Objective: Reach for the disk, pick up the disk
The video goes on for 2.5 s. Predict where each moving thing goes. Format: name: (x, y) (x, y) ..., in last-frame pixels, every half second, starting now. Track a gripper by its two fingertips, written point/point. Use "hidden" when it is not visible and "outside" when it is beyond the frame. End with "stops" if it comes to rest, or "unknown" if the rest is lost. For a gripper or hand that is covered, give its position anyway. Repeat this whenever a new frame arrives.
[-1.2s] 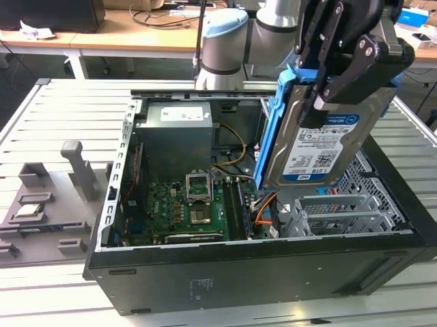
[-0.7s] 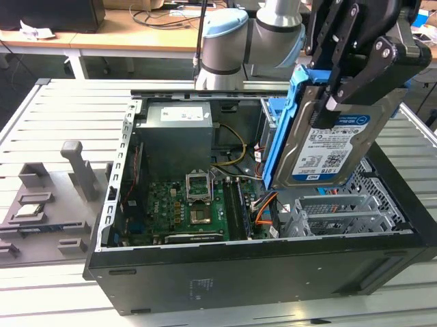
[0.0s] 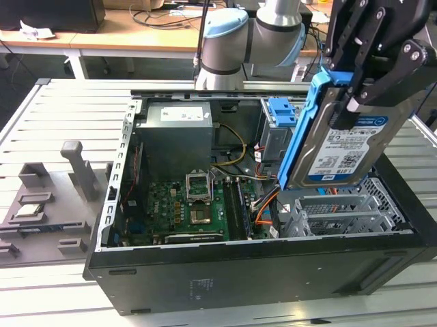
hard disk in blue caddy: (350, 130) (357, 132) (363, 136) (367, 144) (370, 152) (373, 157)
black robot gripper: (341, 127)/(335, 113) (348, 128)/(343, 114) (355, 132)/(349, 118) (359, 141)/(354, 127) (364, 149)/(358, 135) (367, 154)/(361, 140)

